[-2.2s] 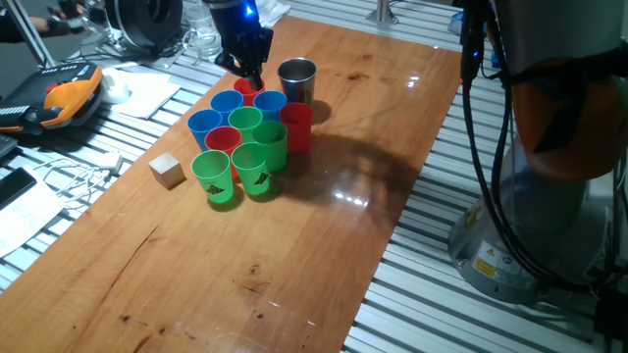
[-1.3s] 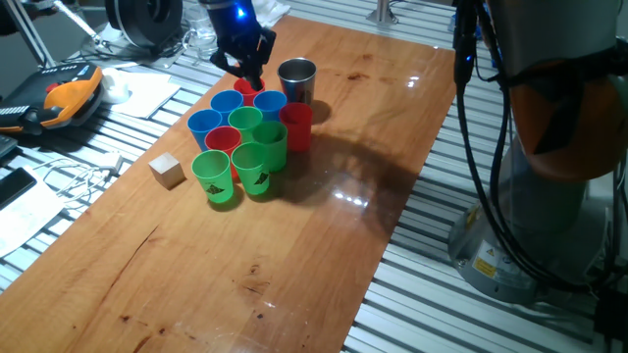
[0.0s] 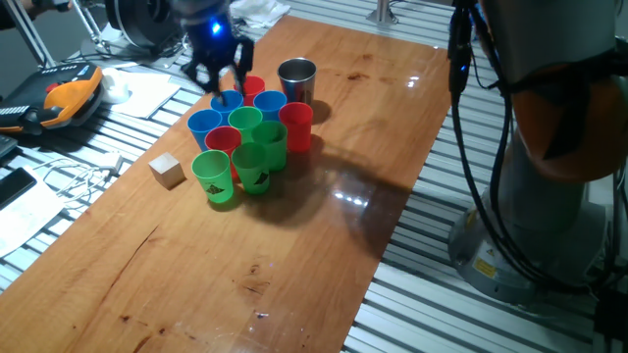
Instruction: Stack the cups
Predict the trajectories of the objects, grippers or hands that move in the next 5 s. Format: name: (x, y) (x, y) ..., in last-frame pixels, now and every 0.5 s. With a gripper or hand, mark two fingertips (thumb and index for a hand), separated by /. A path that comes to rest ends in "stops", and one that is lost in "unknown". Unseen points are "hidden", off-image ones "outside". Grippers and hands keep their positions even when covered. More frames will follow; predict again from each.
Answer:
green cup with black logo: (214, 176) (214, 176) (214, 176) (214, 176) (214, 176) (214, 176) (214, 178) (212, 176) (204, 167) (193, 149) (193, 128)
green cup with black logo: (252, 168) (252, 168) (252, 168) (252, 168) (252, 168) (252, 168) (252, 168) (247, 164) (237, 156) (228, 136) (225, 113)
operator's hand: outside (56, 14)/(67, 9) (56, 18)/(67, 9) (57, 20)/(69, 8) (59, 22)/(73, 8) (62, 24)/(77, 10) (64, 25)/(79, 11) (62, 23)/(76, 9) (55, 18)/(67, 6) outside outside
gripper: (225, 103)/(240, 96) (204, 133)/(229, 124) (201, 145)/(226, 138) (205, 152)/(229, 144) (210, 157)/(234, 150) (215, 161)/(238, 154) (221, 167)/(239, 162) (227, 164)/(229, 164) (219, 154)/(221, 153) (207, 135)/(209, 134) (202, 107)/(204, 106)

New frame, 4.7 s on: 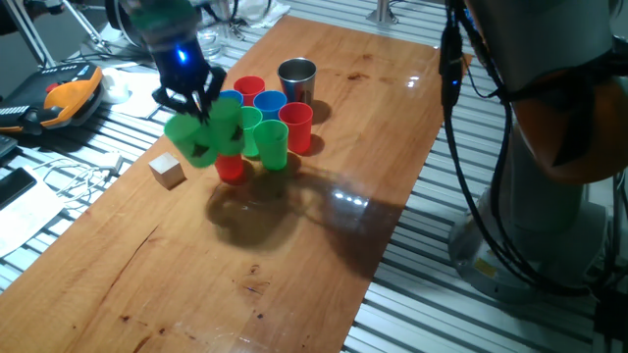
green cup with black logo: (191, 140) (194, 121) (201, 116) (205, 115) (208, 116) (209, 116) (210, 116) (213, 118) (215, 120) stops
green cup with black logo: (226, 126) (225, 104) (228, 97) (231, 97) (234, 99) (233, 98) (232, 97) (233, 98) (234, 100) stops
gripper: (204, 120)/(206, 119) (205, 100)/(207, 99) (211, 96)/(212, 94) (214, 96)/(216, 94) (218, 97)/(219, 96) (218, 95)/(219, 94) (218, 96)/(219, 95) (220, 98)/(221, 96) (221, 102)/(222, 101) stops

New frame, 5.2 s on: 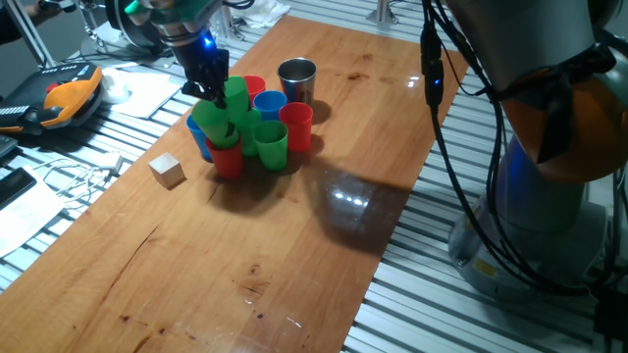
green cup with black logo: (215, 124) (222, 142) (227, 150) stops
green cup with black logo: (234, 103) (245, 128) stops
gripper: (221, 105)/(222, 103) (221, 105)/(223, 102) (221, 104)/(228, 96) (238, 84)/(240, 82) (245, 81)/(245, 81) (245, 80)/(245, 80) (252, 88)/(255, 85) (264, 106)/(274, 98) (275, 116)/(284, 108) (278, 123)/(287, 115) (280, 129)/(289, 121)

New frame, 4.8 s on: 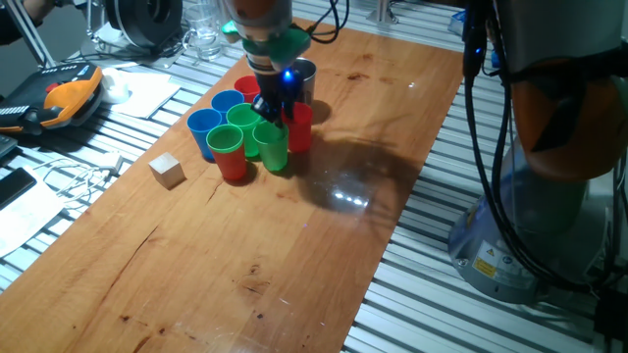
green plastic cup: (272, 144) (272, 144) (273, 140) (271, 131) (260, 122) (245, 111) (232, 108) (228, 107) stops
red plastic cup: (296, 126) (296, 126) (296, 122) (293, 114) (284, 103) (271, 92) (259, 90) (255, 90) stops
gripper: (279, 124)/(288, 117) (281, 131)/(289, 124) (284, 128)/(285, 127) (281, 118)/(283, 117) (270, 105)/(272, 103) (257, 89)/(259, 88) (242, 86)/(243, 84) stops

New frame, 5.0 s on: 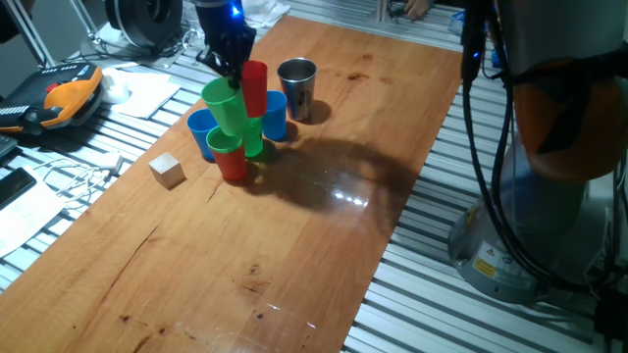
green plastic cup: (226, 106) (222, 110) (218, 115) (218, 118) (219, 121) (220, 124) (224, 133) (228, 144) stops
red plastic cup: (252, 88) (247, 92) (241, 95) (241, 98) (243, 100) (244, 102) (246, 111) (248, 123) stops
gripper: (236, 86)/(237, 85) (225, 86)/(226, 85) (224, 93)/(226, 92) (225, 98)/(227, 97) (226, 99)/(228, 98) (228, 103)/(230, 101) (227, 104)/(230, 102) (216, 98)/(221, 94) (208, 98)/(217, 91) (205, 103)/(214, 96) (205, 109)/(214, 102)

